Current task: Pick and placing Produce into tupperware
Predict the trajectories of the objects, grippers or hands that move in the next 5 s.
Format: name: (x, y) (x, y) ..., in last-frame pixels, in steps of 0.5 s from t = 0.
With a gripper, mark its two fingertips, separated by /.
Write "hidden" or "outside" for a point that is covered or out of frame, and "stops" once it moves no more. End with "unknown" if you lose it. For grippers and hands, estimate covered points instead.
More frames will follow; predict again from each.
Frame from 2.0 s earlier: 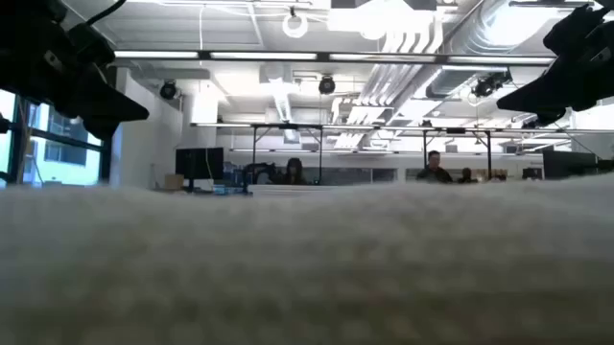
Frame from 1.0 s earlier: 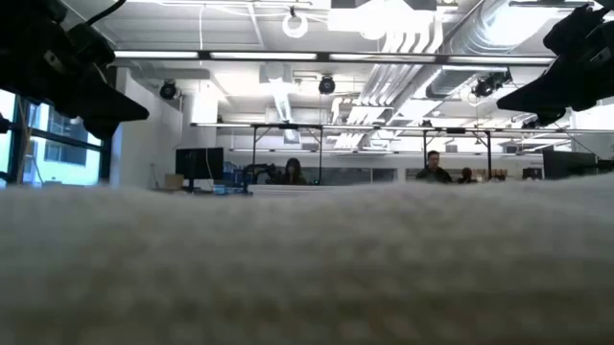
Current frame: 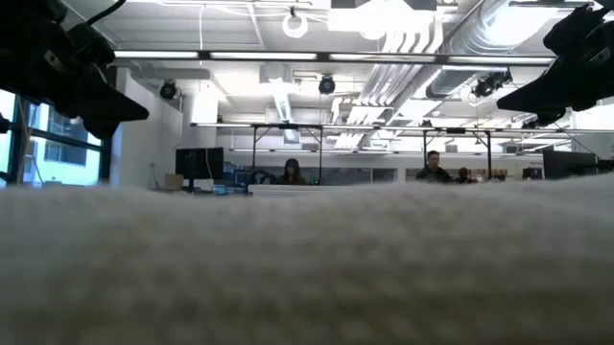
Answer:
robot's left gripper: (147, 116)/(147, 115) (149, 111)/(148, 110) (166, 88)/(166, 87) (161, 122)/(161, 121) (152, 160)/(152, 160) (170, 161)/(178, 160) (132, 172)/(159, 174) (135, 199)/(162, 204) (115, 203)/(142, 212) (127, 221)/(157, 224) (140, 214)/(168, 216)
robot's right gripper: (497, 107)/(497, 107) (497, 107)/(497, 107) (491, 93)/(491, 94) (486, 54)/(486, 54) (482, 51)/(482, 51) (485, 20)/(485, 32) outside outside stops

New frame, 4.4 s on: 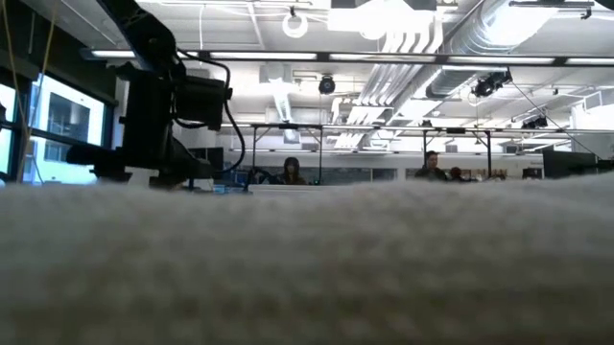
small dark red fruit: hidden hidden hidden hidden hidden (256, 128) (301, 143) (296, 181) hidden hidden hidden
robot's left gripper: (118, 224)/(148, 228) (147, 214)/(175, 215) (140, 217)/(168, 219) (142, 224)/(166, 226) (159, 222)/(160, 222) (276, 124)/(276, 124) (320, 142)/(320, 142) (312, 181)/(313, 181) (297, 169)/(310, 165) (267, 123)/(280, 123) (245, 94)/(254, 95)
robot's right gripper: outside outside outside outside outside outside outside outside outside (481, 71)/(493, 77) (449, 128)/(463, 135)

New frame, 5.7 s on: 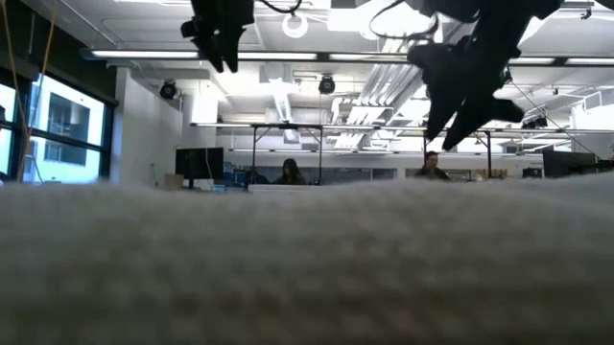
dark round fruit: hidden hidden hidden hidden hidden (373, 120) (336, 152) hidden hidden hidden hidden
robot's right gripper: (428, 145)/(443, 153) (437, 180)/(451, 184) (452, 212)/(466, 213) (460, 232)/(472, 231) (441, 206)/(441, 206) (350, 108)/(350, 108) (321, 167)/(321, 167) (321, 174)/(326, 178) (364, 147)/(369, 148) (449, 123)/(461, 125) (475, 180)/(493, 183)

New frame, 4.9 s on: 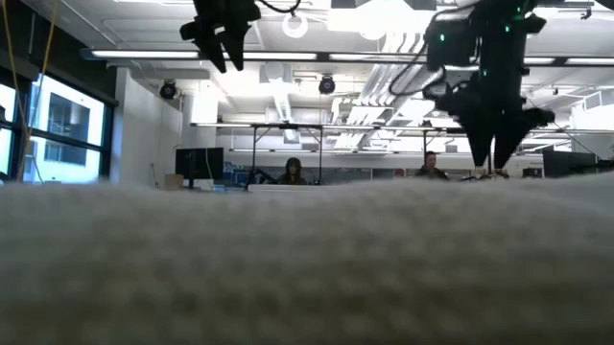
red strawberry: hidden hidden hidden hidden hidden hidden hidden hidden hidden (393, 139) (343, 110)
robot's right gripper: (479, 171)/(497, 173) (477, 195)/(495, 197) (465, 199)/(483, 201) (465, 218)/(482, 218) (466, 215)/(482, 215) (477, 203)/(486, 202) (478, 206)/(484, 205) (475, 222)/(479, 220) (472, 220)/(472, 220) (395, 126)/(395, 126) (351, 133)/(351, 133)

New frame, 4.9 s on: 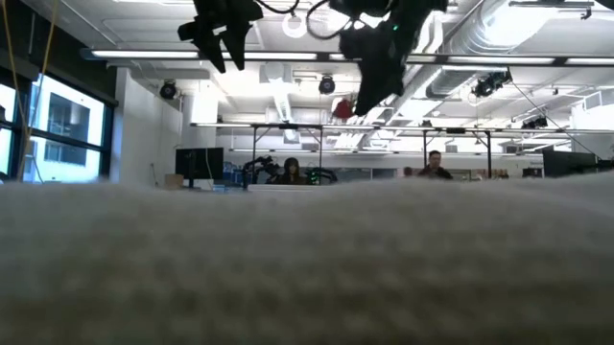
robot's left gripper: (223, 72)/(240, 70) (219, 78)/(235, 77) (215, 81)/(229, 79) (190, 75)/(194, 70) (128, 160)/(119, 154) (125, 181)/(94, 183) (120, 196)/(81, 200) (128, 200)/(87, 204) (134, 208)/(93, 213) (131, 209)/(91, 214) (110, 216)/(85, 218)
robot's right gripper: (357, 119)/(357, 119) (345, 170)/(345, 170) (344, 158)/(347, 162) (356, 105)/(360, 111) (366, 94)/(369, 99) (369, 95)/(372, 101) stops

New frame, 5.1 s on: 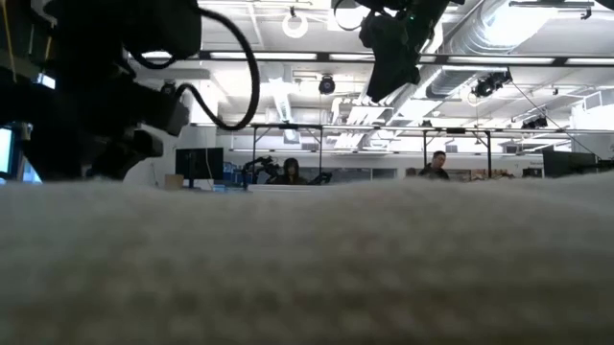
robot's left gripper: (101, 223)/(78, 227) (112, 224)/(93, 228) (106, 225)/(105, 226) (207, 166)/(207, 166) (281, 129)/(281, 129) (283, 185)/(283, 185) (281, 185)/(281, 186) (256, 161)/(261, 160) (251, 150)/(253, 147) (246, 151)/(248, 148) (245, 151)/(248, 148)
robot's right gripper: (369, 97)/(373, 102) (370, 97)/(374, 102) (370, 97)/(374, 102) (375, 96)/(379, 102) (390, 53)/(395, 58) (395, 48)/(401, 53) (404, 48)/(411, 53) (443, 60)/(455, 63) (483, 122)/(504, 126) (477, 126)/(497, 130) (495, 179)/(516, 183)

